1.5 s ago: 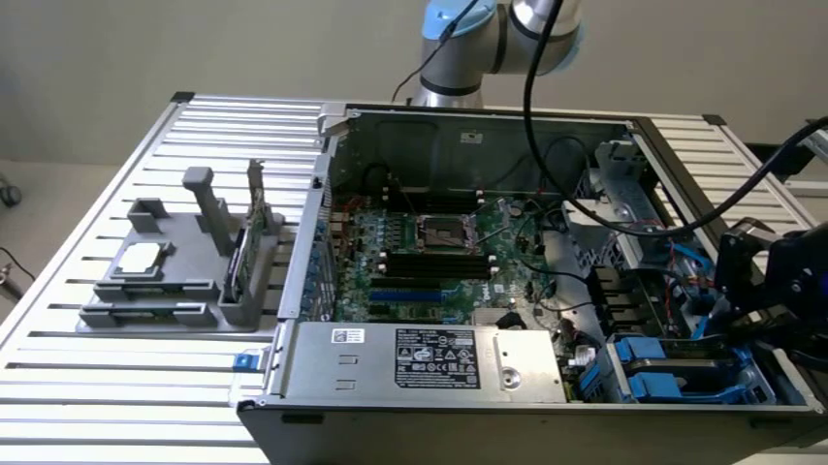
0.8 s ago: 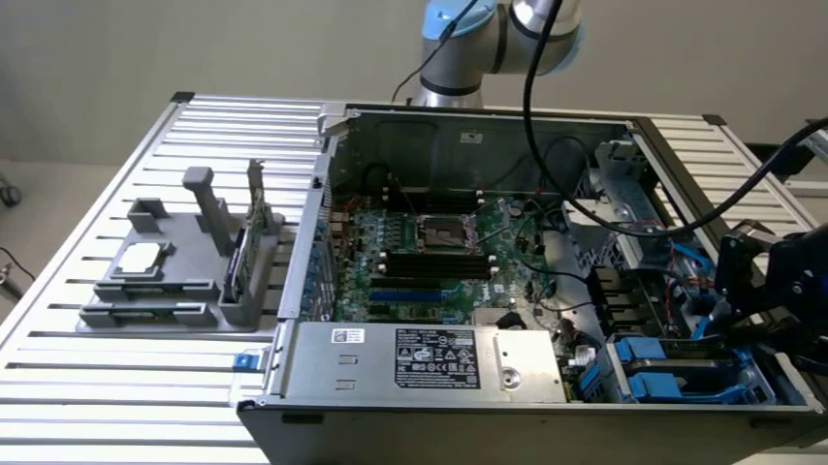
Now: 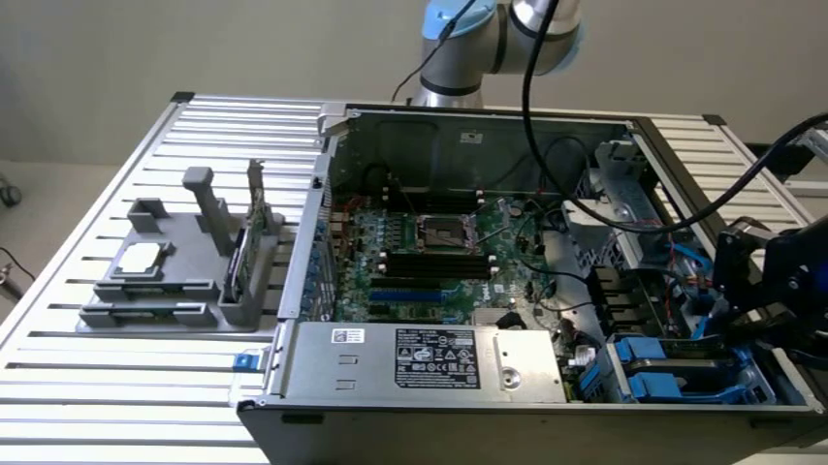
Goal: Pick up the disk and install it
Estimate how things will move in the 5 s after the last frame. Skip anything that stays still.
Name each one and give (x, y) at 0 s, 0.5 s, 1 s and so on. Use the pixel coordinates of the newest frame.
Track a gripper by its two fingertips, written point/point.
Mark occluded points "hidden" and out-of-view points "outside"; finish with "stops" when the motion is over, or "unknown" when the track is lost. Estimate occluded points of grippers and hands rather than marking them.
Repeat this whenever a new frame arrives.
blue cable with black connector: (696, 297) (693, 296) (690, 294) (686, 293) (682, 292) (676, 292) (675, 293) (675, 295) stops
gripper: (729, 339)/(714, 324) (723, 331)/(716, 324) (725, 326)/(718, 319) (724, 320)/(717, 314) (707, 319)/(700, 313) (701, 320)/(694, 313) (704, 326)/(697, 319) (707, 335)/(699, 328) (706, 342)/(698, 335) (700, 343)/(693, 335) (698, 343)/(690, 336)

